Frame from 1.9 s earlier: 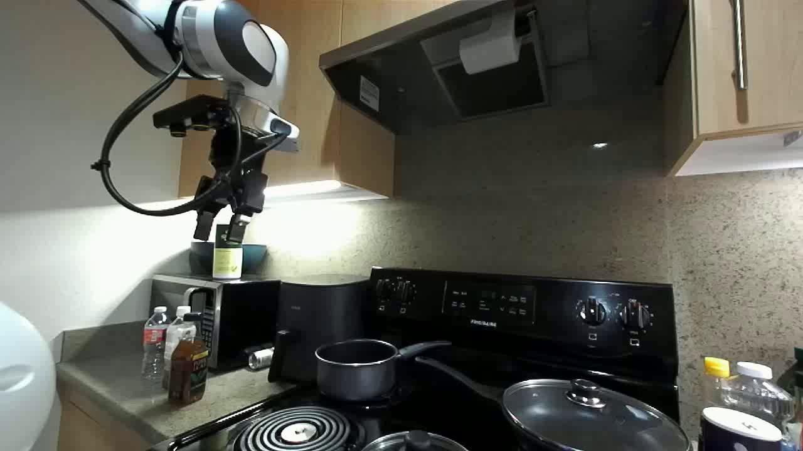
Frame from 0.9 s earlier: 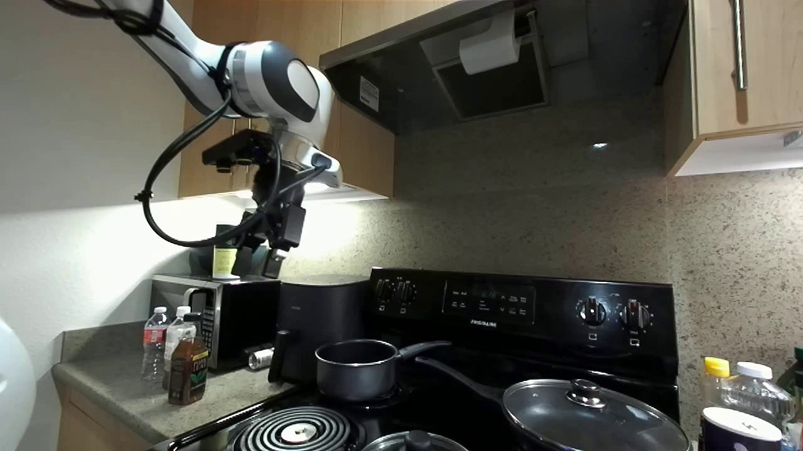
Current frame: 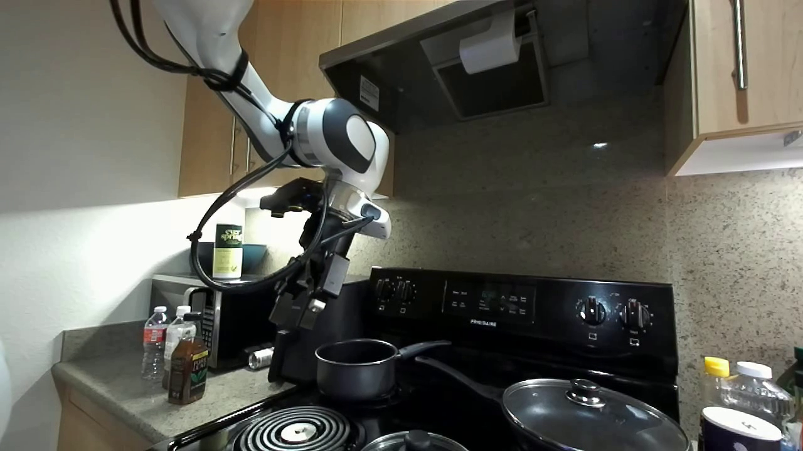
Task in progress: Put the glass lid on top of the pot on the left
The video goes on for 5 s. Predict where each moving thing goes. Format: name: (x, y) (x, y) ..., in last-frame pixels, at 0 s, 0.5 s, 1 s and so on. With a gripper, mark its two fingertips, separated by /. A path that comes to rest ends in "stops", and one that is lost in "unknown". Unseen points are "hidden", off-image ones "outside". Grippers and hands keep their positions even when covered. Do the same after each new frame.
gripper: (304, 329)/(279, 324) (337, 365)/(310, 355) (378, 401)/(350, 389) (381, 401)/(353, 389) (414, 424)/(382, 408) outside/(392, 435) outside outside outside/(399, 442) (435, 446)/(403, 429) (432, 450)/(409, 438)

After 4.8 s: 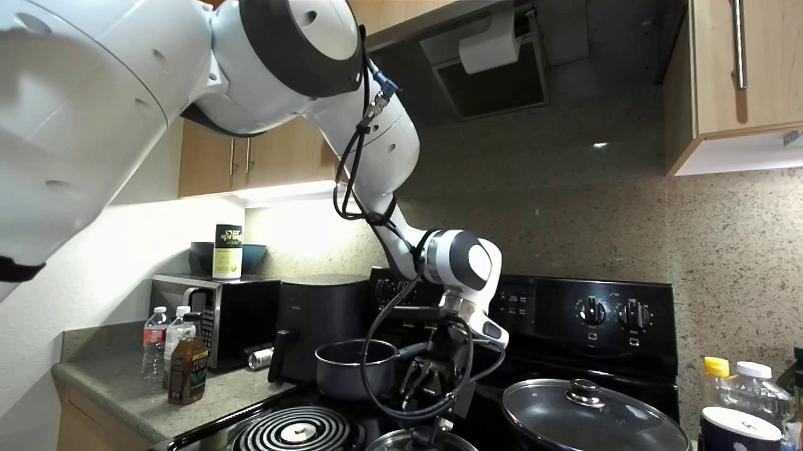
small glass lid: (420, 447) (413, 437) (405, 427) (386, 400) (370, 377) (361, 366) (350, 347) stops
gripper: (436, 445)/(407, 430) outside/(412, 443) (423, 441)/(407, 433) (386, 384)/(371, 379) (373, 359)/(357, 357) (367, 352)/(351, 350) (351, 336)/(335, 336) (356, 337)/(340, 338) (360, 331)/(345, 333) (364, 322)/(349, 325) (362, 331)/(346, 336)

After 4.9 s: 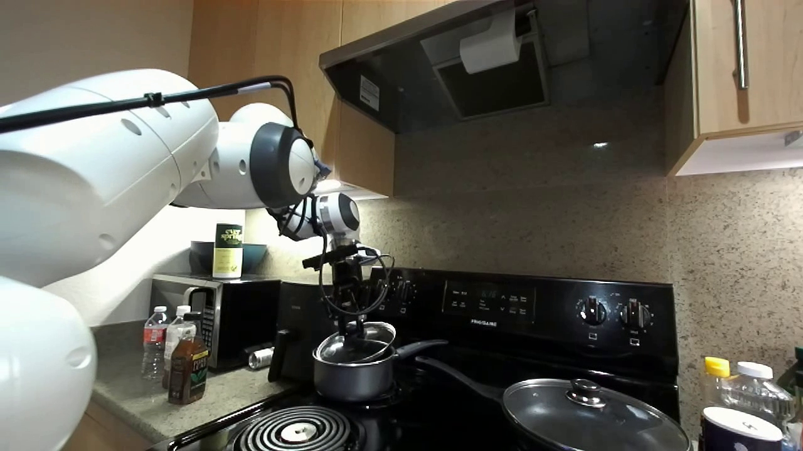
gripper: (361, 332)/(346, 336) (367, 337)/(351, 342) (364, 339)/(348, 342) (361, 342)/(344, 344) (364, 355)/(340, 357) (367, 355)/(338, 356) (354, 351)/(341, 351) (346, 342)/(343, 342) (361, 335)/(347, 336) (372, 326)/(344, 330) (370, 327)/(339, 331)

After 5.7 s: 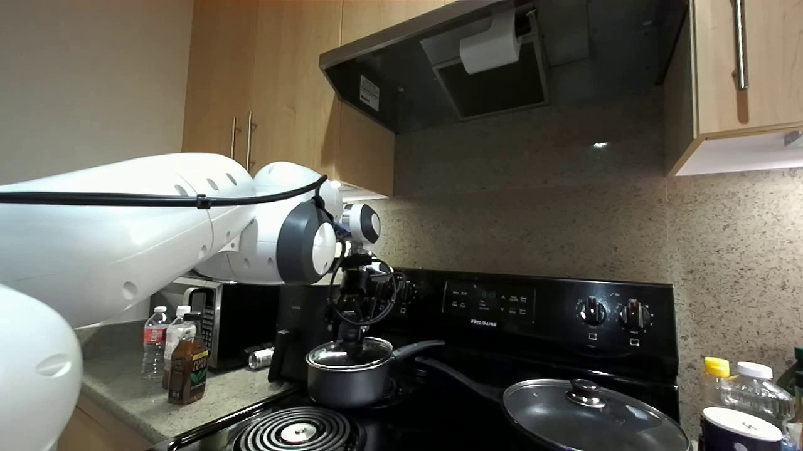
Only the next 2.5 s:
gripper: (360, 341)/(336, 342) (357, 340)/(341, 340) (353, 343)/(337, 341) (354, 345)/(334, 341) (359, 343)/(328, 337) (367, 318)/(338, 315)

